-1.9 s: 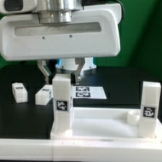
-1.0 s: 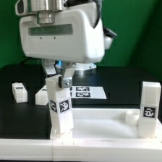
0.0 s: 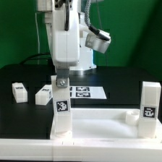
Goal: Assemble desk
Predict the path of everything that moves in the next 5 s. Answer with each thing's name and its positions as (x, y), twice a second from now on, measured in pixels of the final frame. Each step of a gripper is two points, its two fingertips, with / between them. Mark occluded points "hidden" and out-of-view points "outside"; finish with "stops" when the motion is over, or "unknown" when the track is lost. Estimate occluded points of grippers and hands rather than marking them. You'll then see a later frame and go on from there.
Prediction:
gripper: (61, 83)/(62, 87) (54, 82)/(71, 89) (47, 83)/(77, 87) (44, 84)/(80, 86) (43, 85)/(80, 85) (54, 85)/(70, 85) (55, 85)/(71, 85) (57, 84)/(70, 86) (59, 84)/(66, 87) (59, 84)/(62, 88) (56, 82)/(66, 90)

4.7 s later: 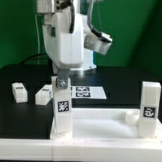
gripper: (59, 84)/(62, 88) (52, 82)/(71, 89) (44, 83)/(76, 88) (41, 85)/(77, 85) (48, 85)/(70, 85) (51, 84)/(68, 84) (54, 84)/(68, 86) (57, 85)/(65, 88) (61, 85)/(66, 88) (60, 84)/(68, 89) (56, 81)/(73, 88)

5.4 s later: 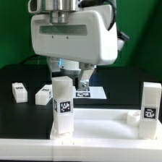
gripper: (58, 82)/(79, 88) (58, 83)/(88, 88) (54, 85)/(90, 88) (49, 87)/(84, 86) (58, 87)/(74, 87) (58, 87)/(74, 88) (59, 87)/(71, 90) (60, 87)/(65, 91) (58, 86)/(67, 92) (53, 85)/(82, 92) (54, 87)/(89, 89)

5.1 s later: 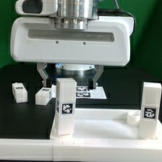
gripper: (53, 87)/(89, 89) (48, 88)/(84, 88) (58, 89)/(74, 88) (59, 88)/(73, 90) (61, 88)/(70, 91) (61, 88)/(67, 92) (55, 86)/(77, 93) (53, 88)/(88, 91) (49, 89)/(85, 89) (54, 90)/(77, 90) (58, 89)/(74, 90)

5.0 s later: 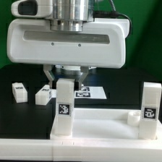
gripper: (58, 89)/(74, 90) (61, 89)/(73, 93) (63, 89)/(70, 94) (51, 89)/(81, 96) (49, 91)/(84, 93) (46, 92)/(81, 91) (56, 92)/(71, 92) (56, 91)/(71, 93) (59, 91)/(68, 95) (57, 89)/(72, 97) (51, 90)/(84, 96)

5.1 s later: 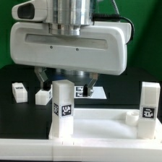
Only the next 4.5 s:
gripper: (50, 90)/(84, 95) (44, 94)/(80, 94) (51, 92)/(74, 91) (55, 92)/(70, 91) (55, 90)/(70, 92) (49, 88)/(75, 93) (59, 65)/(84, 70) (62, 68)/(88, 73) (68, 68)/(91, 74) (78, 75)/(98, 81)

